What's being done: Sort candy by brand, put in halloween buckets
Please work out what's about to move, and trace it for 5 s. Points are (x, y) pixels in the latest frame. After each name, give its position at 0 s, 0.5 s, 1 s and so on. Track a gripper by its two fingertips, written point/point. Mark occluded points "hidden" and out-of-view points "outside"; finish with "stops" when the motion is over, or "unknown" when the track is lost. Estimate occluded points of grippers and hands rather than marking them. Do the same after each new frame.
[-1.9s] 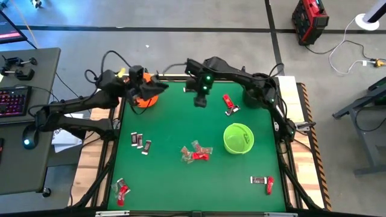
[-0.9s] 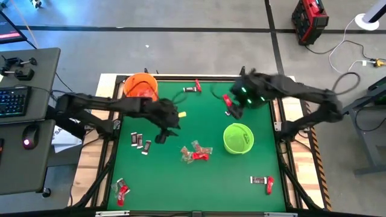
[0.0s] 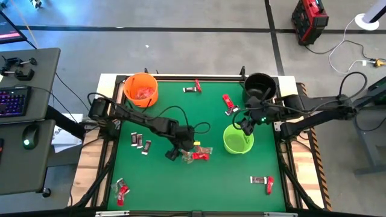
clear-wrapped pink candy: (185, 151) (179, 128) (172, 104) (165, 95) (156, 94) (148, 93) (145, 93) (145, 93) hidden hidden hidden
robot's left gripper: (188, 146)/(183, 154) (187, 148)/(184, 152) (178, 122)/(178, 123) (148, 77)/(150, 79) (148, 85)/(154, 89) (175, 142)/(170, 151) (187, 154)/(183, 163) (188, 156)/(186, 162) (170, 121)/(170, 123) (131, 82)/(133, 83) (139, 89)/(147, 94)
robot's right gripper: (237, 122)/(243, 115) (237, 121)/(243, 114) (237, 118)/(244, 111) (235, 114)/(243, 107) (235, 114)/(243, 107) (236, 116)/(243, 108) (236, 119)/(243, 110) stops

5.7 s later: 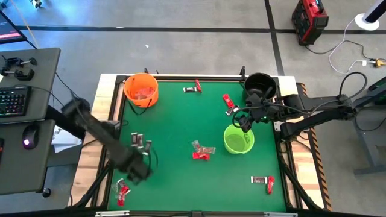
clear-wrapped pink candy: (116, 190) hidden hidden hidden hidden (138, 180) (149, 135) (151, 102) (141, 96) hidden hidden
robot's left gripper: (120, 169)/(128, 175) (115, 185)/(119, 195) (114, 183)/(118, 193) (114, 186)/(117, 195) (115, 188)/(116, 191) (121, 189)/(121, 189) (160, 130)/(160, 130) (140, 87)/(140, 87) (139, 86)/(143, 87) (151, 87)/(153, 89) (153, 89)/(154, 92)
robot's right gripper: (235, 118)/(242, 111) (235, 119)/(242, 112) (235, 119)/(242, 112) (234, 118)/(242, 112) (234, 118)/(242, 112) (234, 118)/(242, 111) (234, 118)/(242, 111) (233, 111)/(241, 106) (228, 116)/(236, 111) (200, 138)/(205, 131) (193, 147)/(201, 140)

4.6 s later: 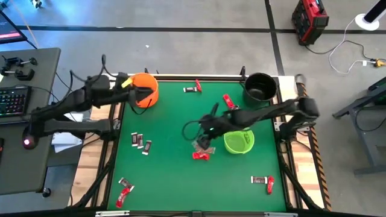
clear-wrapped pink candy: (197, 146) hidden hidden hidden (160, 89) (152, 89) (146, 90) (145, 91) (145, 92) hidden hidden
robot's left gripper: (151, 89)/(153, 91) (153, 89)/(154, 92) (153, 88)/(154, 91) (151, 83)/(151, 86) (145, 74)/(144, 77) (144, 72)/(143, 76) (145, 73)/(144, 77) (145, 73)/(144, 77) (145, 73)/(144, 77) (148, 76)/(149, 81) (166, 84)/(167, 88)
robot's right gripper: (197, 142)/(203, 135) (193, 147)/(200, 141) (196, 145)/(199, 142) (182, 129)/(182, 129) (162, 87)/(162, 87) (155, 80)/(155, 80) (147, 79)/(147, 79) (145, 85)/(150, 80) (169, 91)/(173, 83) (206, 123)/(208, 113) (215, 152)/(211, 142)

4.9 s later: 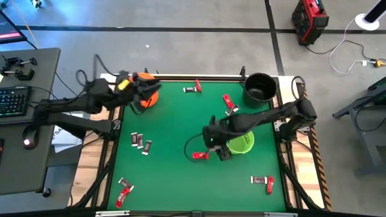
clear-wrapped pink candy: (213, 148) hidden hidden hidden hidden hidden hidden (144, 92) stops
robot's left gripper: (160, 80)/(161, 84) (166, 78)/(166, 83) (149, 70)/(148, 75) (138, 67)/(137, 72) (135, 66)/(134, 71) (123, 62)/(122, 67) (126, 62)/(124, 67) (126, 62)/(123, 66) (127, 62)/(124, 67) (130, 64)/(128, 69) (148, 82)/(147, 87)
robot's right gripper: (215, 152)/(212, 141) (208, 155)/(205, 145) (209, 152)/(207, 144) (210, 154)/(208, 147) (206, 148)/(206, 147) (184, 119)/(184, 119) (155, 84)/(155, 84) (144, 80)/(144, 80) (143, 85)/(147, 83) (169, 84)/(172, 78) (203, 120)/(204, 112)

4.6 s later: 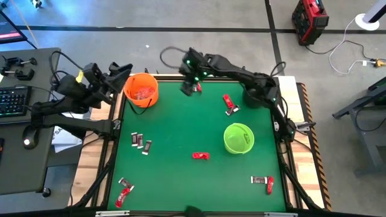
red KitKat bar: (200, 156) (200, 156) (200, 156) (200, 156) (206, 146) (214, 131) (226, 125) (235, 132) (233, 142) stops
robot's left gripper: (133, 65)/(131, 70) (155, 91)/(155, 96) (182, 138)/(181, 144) (195, 147)/(194, 157) (198, 151)/(195, 161) (202, 146)/(202, 146) (221, 126)/(221, 126) (231, 131)/(231, 133) (212, 119)/(211, 127) (179, 99)/(181, 105) (179, 97)/(181, 103)
robot's right gripper: (180, 90)/(183, 83) (208, 124)/(210, 116) (225, 118)/(231, 111) (228, 118)/(234, 110) (229, 117)/(235, 109) (229, 115)/(235, 108) (225, 107)/(232, 100) (227, 101)/(235, 94) (233, 116)/(238, 109) (269, 172)/(276, 167) (265, 180)/(275, 178)

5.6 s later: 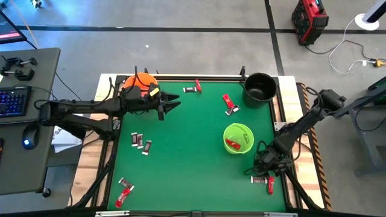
red KitKat bar: (270, 185) (271, 187) (257, 180) (242, 148) (238, 141) stops
red KitKat bar: (228, 101) (228, 101) (228, 101) (228, 101) (228, 101) (228, 101) (228, 101) (228, 101) (228, 101) (226, 98) (222, 90)
robot's left gripper: (179, 97)/(181, 103) (179, 98)/(181, 103) (177, 91)/(178, 97) (170, 84)/(170, 90) (167, 83)/(166, 88) (163, 86)/(161, 92) (167, 80)/(168, 84) (162, 70)/(165, 72) (163, 69)/(165, 72) (164, 71)/(166, 74) (165, 73)/(167, 76)
robot's right gripper: (268, 180)/(276, 178) (270, 181)/(271, 181) (265, 176)/(265, 176) (238, 131)/(238, 131) (241, 133)/(244, 133) (212, 123)/(216, 122) (213, 92)/(218, 88) (220, 96)/(225, 92) (223, 99)/(228, 95) (223, 99)/(225, 97) (216, 92)/(217, 92)

